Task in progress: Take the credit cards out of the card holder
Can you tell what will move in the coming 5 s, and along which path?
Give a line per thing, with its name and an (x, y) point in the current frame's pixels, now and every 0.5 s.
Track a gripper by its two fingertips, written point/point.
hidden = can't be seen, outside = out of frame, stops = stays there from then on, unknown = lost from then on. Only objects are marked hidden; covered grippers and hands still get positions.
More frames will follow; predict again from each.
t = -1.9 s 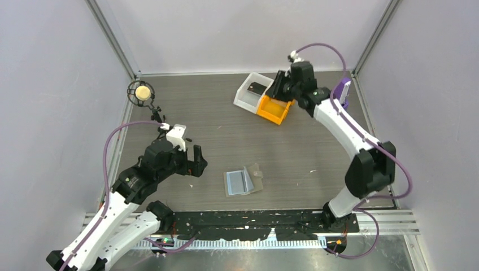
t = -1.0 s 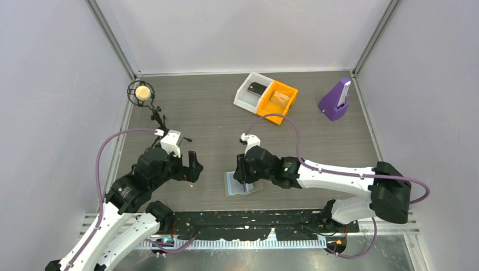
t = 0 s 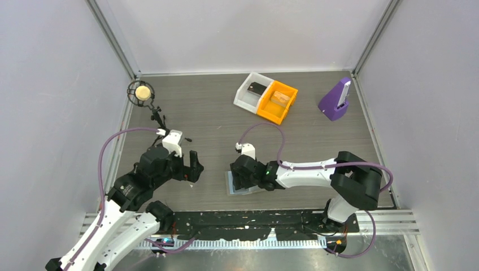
grey card holder with clear sleeves: (245, 180) (245, 180) (243, 183) (240, 185) stops
robot's left gripper: (182, 161)/(203, 167) (180, 160)/(202, 166) (181, 161)/(202, 166) (199, 174)/(214, 176) (220, 174)/(224, 174) (228, 176)/(231, 176) (237, 179)/(240, 179) (242, 179)/(245, 178) (237, 174)/(240, 173) (223, 177)/(226, 177) (223, 184)/(226, 184)
robot's right gripper: (234, 183)/(247, 179) (233, 185)/(247, 180) (235, 185)/(245, 181) (235, 185)/(241, 184) (235, 186)/(239, 185) (233, 186)/(238, 185) (239, 182)/(248, 181) (244, 181)/(248, 180) (242, 188)/(245, 187) (244, 189)/(248, 188) (234, 186)/(238, 185)

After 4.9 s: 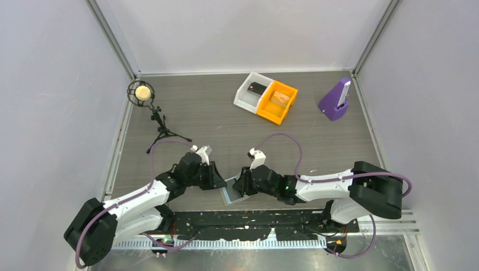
black credit card: (234, 190) (234, 190) (234, 189) (234, 189) (235, 188) (237, 188) (242, 185) (248, 180) (248, 178) (245, 177) (244, 175)
robot's left gripper: (223, 184)/(226, 183) (224, 185)/(226, 185) (225, 185)/(227, 184) (225, 185)/(227, 184) (224, 185)/(227, 185) (224, 184)/(227, 184) (222, 185)/(226, 185) (222, 175)/(229, 177) (228, 172)/(236, 180) (235, 176)/(245, 190) (237, 175)/(247, 188)
robot's right gripper: (234, 185)/(238, 184) (235, 186)/(240, 185) (239, 186)/(243, 185) (239, 186)/(242, 186) (240, 185)/(240, 185) (243, 186)/(243, 186) (249, 183)/(249, 183) (256, 178)/(256, 178) (255, 178)/(255, 178) (251, 176)/(251, 176) (251, 175)/(251, 175)

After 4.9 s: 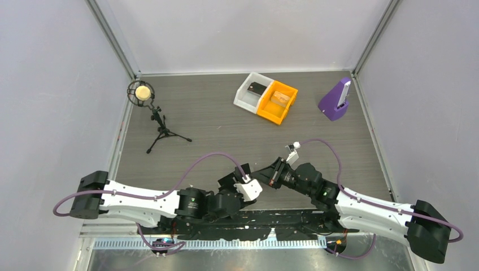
black credit card: (244, 175) (244, 176) (244, 176) (242, 171) (243, 183) (246, 195) (248, 199) (247, 190) (248, 179) (247, 176) (243, 185)
robot's left gripper: (237, 176)/(247, 190) (240, 177)/(247, 187) (244, 182)/(244, 182) (236, 170)/(237, 170) (236, 182)/(236, 182) (239, 194)/(239, 195) (241, 196)/(242, 196) (234, 182)/(241, 192) (242, 175)/(247, 181) (244, 179)/(244, 179) (239, 190)/(239, 191)
robot's right gripper: (251, 175)/(251, 175) (251, 175)/(251, 175) (252, 174)/(252, 175) (266, 167)/(269, 166) (260, 174)/(264, 169) (244, 187)/(246, 181) (240, 189)/(240, 188) (241, 178)/(241, 178) (248, 158)/(248, 158) (254, 163)/(255, 162) (251, 175)/(252, 170)

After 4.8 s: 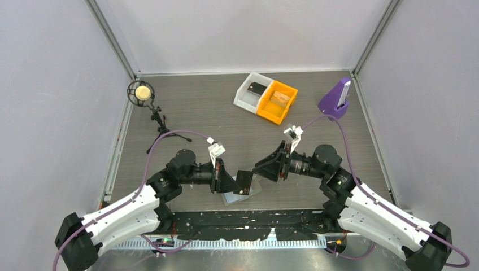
black credit card: (243, 182) (242, 189) (242, 191) (242, 191) (244, 179) (248, 141) (256, 90) stops
robot's left gripper: (241, 187)/(241, 187) (238, 194)/(238, 194) (239, 195)/(239, 196) (239, 196)/(239, 196) (234, 185)/(239, 192) (209, 165)/(225, 178) (194, 163)/(213, 176) (196, 166)/(214, 179) (199, 169)/(217, 183) stops
robot's right gripper: (253, 170)/(255, 165) (249, 179)/(250, 175) (245, 180)/(246, 176) (244, 181)/(244, 180) (245, 175)/(245, 175) (257, 129)/(257, 129) (264, 86)/(264, 86) (266, 79)/(266, 79) stops

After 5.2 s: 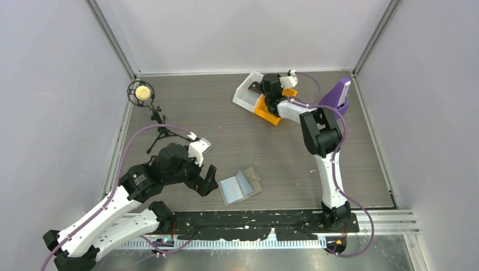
robot's left gripper: (201, 171)/(218, 185) (193, 166)/(212, 179) (184, 161)/(205, 172) (175, 158)/(198, 168) (165, 156)/(189, 164) (162, 156)/(186, 163) (162, 156)/(187, 163) (163, 157)/(187, 163) (175, 161)/(197, 167) (197, 176)/(214, 180) (218, 181)/(225, 182)
robot's right gripper: (264, 80)/(265, 82) (264, 61)/(267, 63) (262, 115)/(268, 116) (247, 160)/(254, 158) (227, 185)/(239, 179) (223, 192)/(236, 184) (225, 190)/(237, 183) (227, 189)/(234, 185) (233, 190)/(238, 188) (238, 183)/(240, 183) (247, 180)/(248, 180)

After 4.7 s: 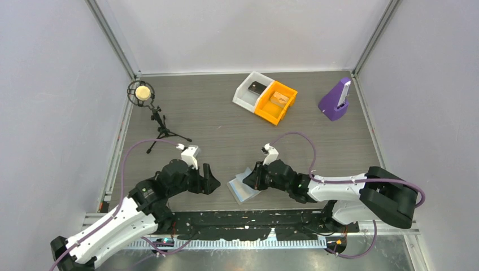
robot's left gripper: (206, 180)/(220, 183) (225, 180)/(229, 181) (232, 179)/(235, 179) (237, 179)/(239, 180) (244, 177)/(247, 177) (251, 175)/(253, 175) (248, 173)/(251, 173) (225, 164)/(230, 164) (213, 174)/(218, 173) (213, 175)/(218, 174) (217, 177)/(221, 177)
robot's right gripper: (244, 180)/(245, 180) (246, 178)/(247, 178) (242, 179)/(242, 179) (242, 178)/(244, 178) (258, 168)/(265, 169) (259, 176)/(263, 175) (252, 184)/(257, 182) (236, 184)/(246, 178) (232, 188)/(246, 180) (236, 186)/(244, 182) (238, 185)/(242, 183)

